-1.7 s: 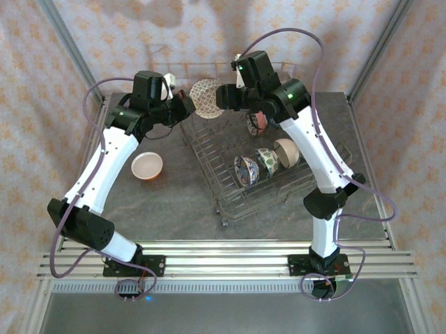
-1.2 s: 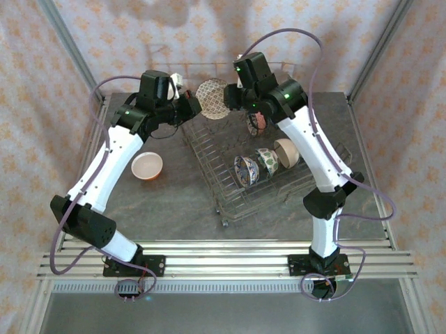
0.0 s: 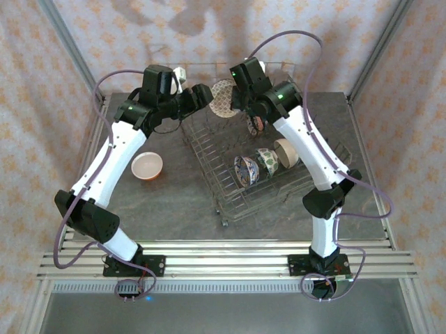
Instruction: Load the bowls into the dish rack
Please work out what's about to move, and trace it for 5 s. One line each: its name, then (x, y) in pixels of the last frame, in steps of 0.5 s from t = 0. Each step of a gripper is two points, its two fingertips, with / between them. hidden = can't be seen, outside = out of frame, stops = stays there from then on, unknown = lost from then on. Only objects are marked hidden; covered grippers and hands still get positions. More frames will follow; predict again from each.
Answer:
brown patterned bowl: (225, 98) (236, 105) (244, 112) (243, 116) (243, 120) (240, 124) (238, 130) stops
robot's left gripper: (196, 105)/(211, 96) (166, 125)/(181, 115) (163, 135)/(179, 125) (161, 136)/(177, 126) (160, 137)/(176, 127) (159, 140)/(175, 130) (141, 146)/(158, 134) (122, 176)/(138, 161) (123, 187)/(139, 173) (131, 184)/(142, 176) (140, 179)/(141, 178)
robot's right gripper: (244, 96)/(244, 96) (262, 100)/(262, 100) (251, 109)/(251, 109) (250, 112)/(250, 112) (244, 116)/(244, 116) (239, 119)/(243, 116) (231, 122)/(246, 114) (231, 116)/(251, 109) (241, 119)/(264, 113) (244, 121)/(265, 116) (236, 112)/(259, 107)

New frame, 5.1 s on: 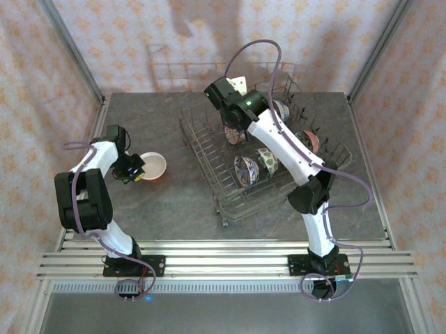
orange bowl with white inside: (151, 166) (160, 127) (173, 106) (188, 99) (194, 99) (200, 99) (201, 100) (203, 101) (211, 100) (223, 104) (236, 107)
robot's left gripper: (140, 177)/(141, 176) (146, 141)/(147, 141) (165, 110)/(165, 110) (176, 108)/(177, 108) (182, 107)/(182, 107) (188, 108)/(188, 108) (188, 110)/(188, 110) (189, 110)/(189, 110) (188, 112)/(197, 108) (167, 118)/(182, 109) (160, 138)/(175, 129)
robot's right gripper: (234, 112)/(257, 108) (216, 106)/(238, 103) (202, 108)/(218, 106) (202, 104)/(214, 103) (206, 102)/(213, 101) (215, 101)/(218, 101) (214, 99)/(222, 99) (219, 100)/(220, 100) (230, 101)/(230, 101) (247, 102)/(247, 102) (248, 111)/(248, 111)

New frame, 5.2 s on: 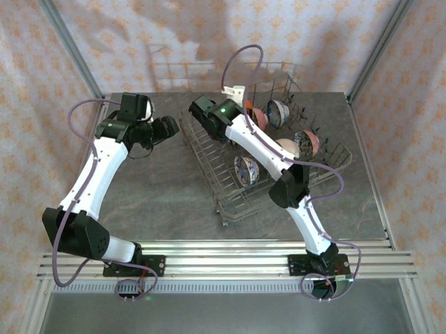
orange bowl with white inside: (240, 109) (236, 113) (233, 117) (232, 116) (232, 115) (232, 115) (234, 117) (235, 117) (230, 119) (232, 118) (238, 109)
robot's left gripper: (160, 138)/(175, 129) (161, 140)/(176, 131) (160, 141)/(175, 132) (160, 141)/(175, 132) (162, 145)/(177, 136) (162, 145)/(177, 136) (163, 146)/(178, 137) (164, 146)/(178, 137) (159, 130)/(174, 120) (162, 116)/(177, 106) (153, 142)/(167, 132)
robot's right gripper: (250, 111)/(250, 111) (245, 118)/(245, 118) (241, 117)/(241, 117) (240, 117)/(240, 117) (240, 119)/(240, 119) (239, 119)/(240, 119) (243, 121)/(244, 121) (243, 120)/(245, 121) (237, 120)/(238, 120) (240, 119)/(240, 119) (249, 108)/(249, 108)

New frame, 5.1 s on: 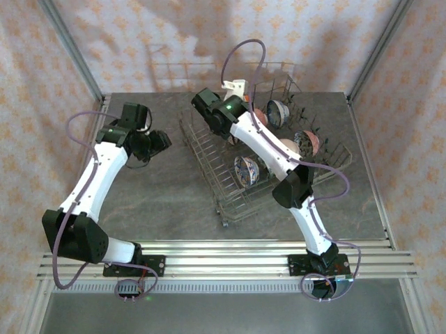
brown patterned bowl: (236, 131) (236, 131) (237, 131) (247, 130) (264, 129) (264, 129) (264, 129) (264, 129) (261, 130) (259, 131) (256, 131)
wire dish rack: (261, 148) (261, 148) (262, 148) (274, 146) (293, 142) (293, 142) (293, 142) (293, 142) (292, 142) (290, 141) (288, 141)
robot's left gripper: (155, 152)/(167, 145) (178, 180)/(184, 177) (198, 193)/(204, 192) (217, 192)/(224, 190) (242, 190)/(249, 187) (219, 155)/(233, 150) (215, 123)/(231, 117) (212, 112)/(220, 108) (215, 110)/(219, 107) (212, 112)/(213, 110) (208, 116)/(208, 115)
robot's right gripper: (250, 106)/(251, 106) (255, 104)/(256, 104) (269, 104)/(270, 104) (276, 106)/(277, 106) (288, 106)/(288, 106) (288, 104)/(289, 104) (287, 102)/(288, 102) (284, 102)/(285, 102) (280, 103)/(281, 103) (277, 101)/(278, 101) (269, 110)/(269, 110)

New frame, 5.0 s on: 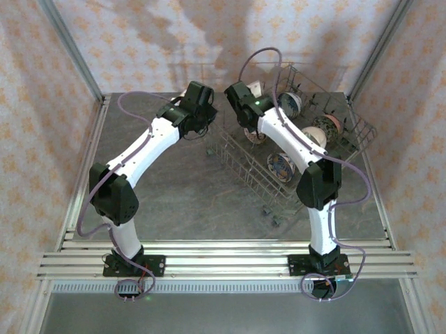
robot's right gripper: (268, 110)/(268, 110) (265, 115)/(265, 115) (265, 113)/(265, 113) (267, 113)/(267, 113) (266, 114)/(266, 114) (264, 115)/(265, 114) (262, 122)/(264, 120) (264, 118)/(266, 117) (272, 116)/(274, 115) stops

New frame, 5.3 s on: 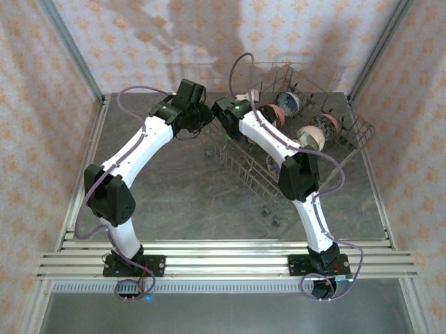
robot's right gripper: (269, 116)/(274, 114) (268, 118)/(273, 116) (262, 124)/(268, 120) (258, 127)/(265, 123) (259, 125)/(267, 122) (259, 124)/(267, 122) (262, 113)/(269, 112) (267, 120)/(271, 119) (265, 122)/(269, 121) (263, 122)/(268, 121) (262, 124)/(266, 123)

